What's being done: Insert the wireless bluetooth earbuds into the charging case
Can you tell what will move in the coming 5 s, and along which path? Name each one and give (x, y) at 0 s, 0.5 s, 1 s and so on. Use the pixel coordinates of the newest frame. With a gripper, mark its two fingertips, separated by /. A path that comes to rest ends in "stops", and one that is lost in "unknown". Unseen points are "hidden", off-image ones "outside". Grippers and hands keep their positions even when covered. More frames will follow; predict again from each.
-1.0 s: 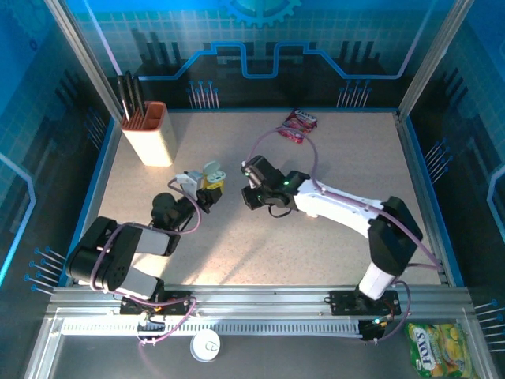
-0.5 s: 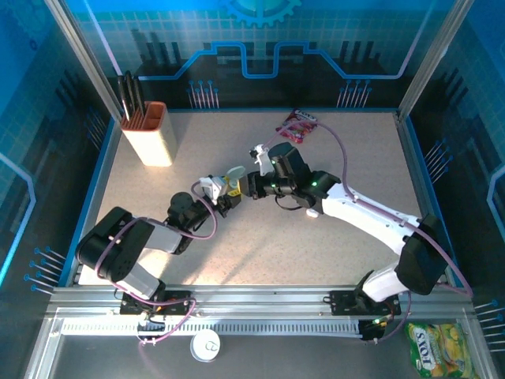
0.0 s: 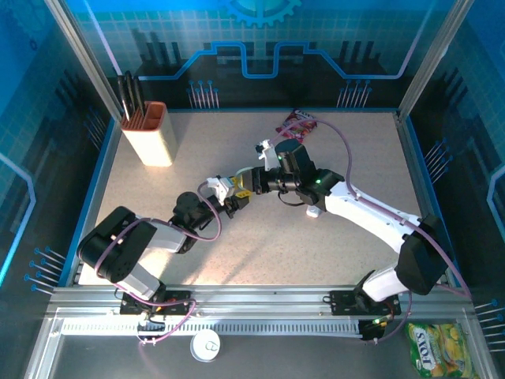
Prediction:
pale green earbud charging case: (244, 179) (244, 180) (244, 180) (245, 181) (246, 182) (246, 184) (247, 184) (248, 182) (256, 183) (265, 189) (277, 211)
robot's left gripper: (246, 180)/(252, 188) (246, 179)/(252, 187) (246, 180)/(252, 187) (245, 181)/(251, 189) (248, 185)/(253, 193) (248, 185)/(254, 194) (248, 182)/(253, 190) (249, 179)/(254, 188) (247, 176)/(256, 192) (236, 185)/(250, 209) (242, 199)/(250, 225)
robot's right gripper: (242, 180)/(245, 179) (241, 181)/(245, 180) (240, 181)/(248, 180) (246, 175)/(254, 173) (244, 167)/(249, 166) (250, 177)/(259, 174) (260, 181)/(273, 183) (250, 180)/(255, 184) (252, 180)/(254, 183) (270, 186)/(274, 188) (280, 211)/(284, 213)

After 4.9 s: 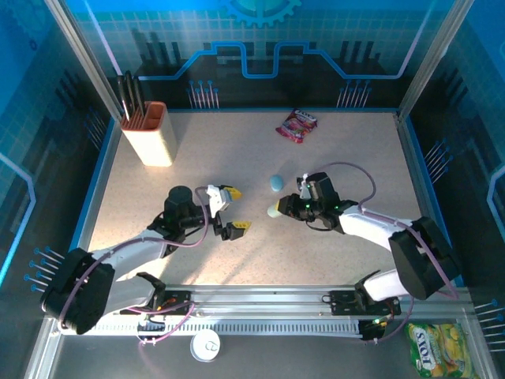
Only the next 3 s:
robot's left gripper: (242, 196)/(250, 223) (240, 204)/(248, 230) (208, 184)/(228, 202) (175, 180)/(201, 186) (166, 180)/(191, 182) (166, 175)/(191, 176) (167, 175)/(192, 176)
robot's right gripper: (279, 207)/(283, 208) (277, 211)/(287, 215) (288, 189)/(309, 192) (338, 175)/(366, 177) (329, 178)/(355, 176) stops

